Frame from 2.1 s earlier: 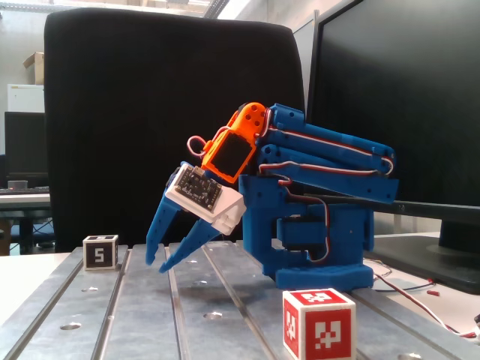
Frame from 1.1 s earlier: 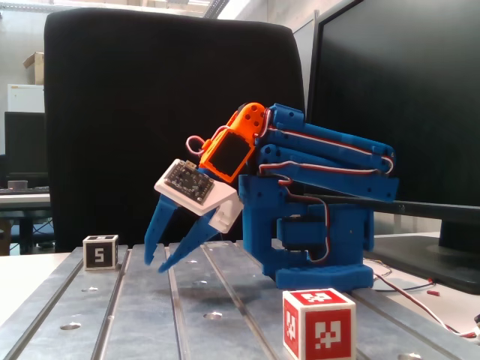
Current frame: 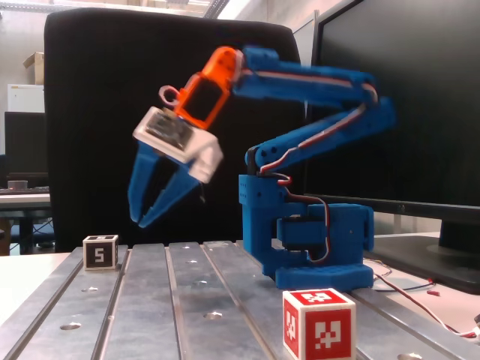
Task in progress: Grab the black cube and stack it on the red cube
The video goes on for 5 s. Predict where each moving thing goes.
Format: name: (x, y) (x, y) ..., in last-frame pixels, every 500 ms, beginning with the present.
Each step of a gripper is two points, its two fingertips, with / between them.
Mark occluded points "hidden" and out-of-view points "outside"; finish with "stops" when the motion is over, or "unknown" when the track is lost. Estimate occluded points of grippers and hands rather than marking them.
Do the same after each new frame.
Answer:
gripper: (123, 215)/(124, 215) (92, 213)/(92, 213) (98, 223)/(98, 223) (98, 223)/(98, 223) (94, 225)/(94, 225) (106, 232)/(106, 231) (111, 234)/(111, 228) (108, 234)/(112, 227) (111, 245)/(114, 238) (110, 257)/(111, 248) (111, 263)/(113, 253)

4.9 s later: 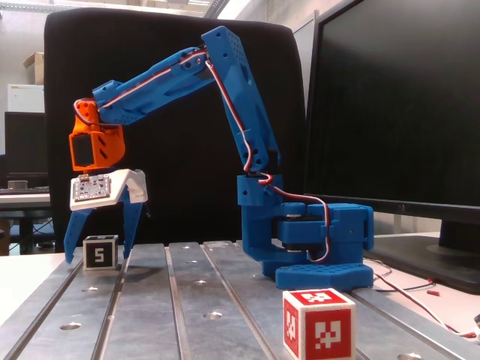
black cube: (101, 253) (101, 253) (103, 253) (104, 252) (104, 249) (105, 247) (81, 220) (45, 211) (19, 207) (46, 214) (132, 208)
gripper: (111, 263)/(113, 253) (111, 263)/(112, 255) (111, 264)/(112, 257) (112, 264)/(112, 257) (112, 264)/(112, 258) (109, 258)/(109, 252) (87, 235)/(86, 230) (59, 227)/(66, 222) (18, 228)/(48, 222) (22, 237)/(67, 230) (77, 242)/(126, 231)

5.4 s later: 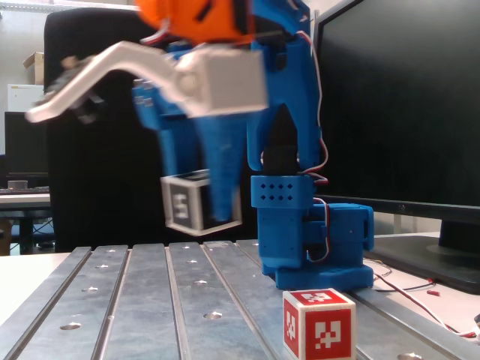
black cube: (201, 202) (268, 219) (300, 245) (317, 247) (318, 250) (318, 254) (314, 259) stops
gripper: (135, 232)/(185, 223) (177, 251)/(231, 247) (195, 278)/(252, 275) (206, 279)/(263, 277) (210, 278)/(267, 279) (207, 290)/(265, 295) (197, 291)/(256, 296) (194, 293)/(252, 298) (198, 291)/(255, 296) stops

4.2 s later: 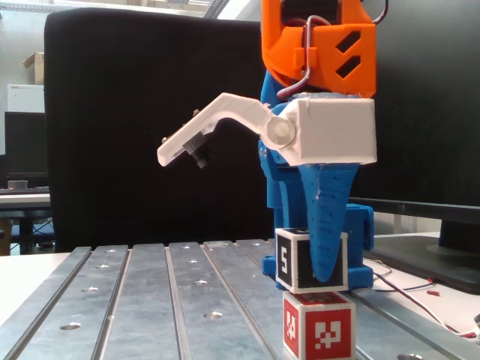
black cube: (311, 260) (313, 260) (314, 260) (314, 262) (314, 263) (314, 265) (317, 266) stops
gripper: (198, 291)/(255, 296) (201, 292)/(258, 296) (201, 292)/(258, 296) (201, 292)/(258, 296) (201, 292)/(258, 297) (204, 296)/(260, 300) (201, 298)/(259, 303) (204, 298)/(269, 303) (204, 296)/(294, 304) (208, 264)/(295, 269) (216, 224)/(295, 224)

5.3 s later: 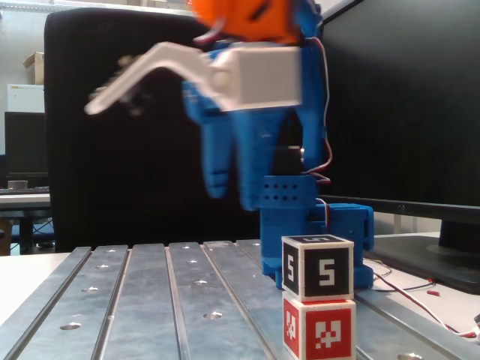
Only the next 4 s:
gripper: (178, 218)/(250, 212) (109, 211)/(168, 206) (63, 203)/(110, 206) (29, 189)/(40, 191) (27, 200)/(27, 200) (71, 204)/(71, 204) (90, 211)/(90, 211) (120, 237)/(120, 237) (143, 256)/(143, 256)

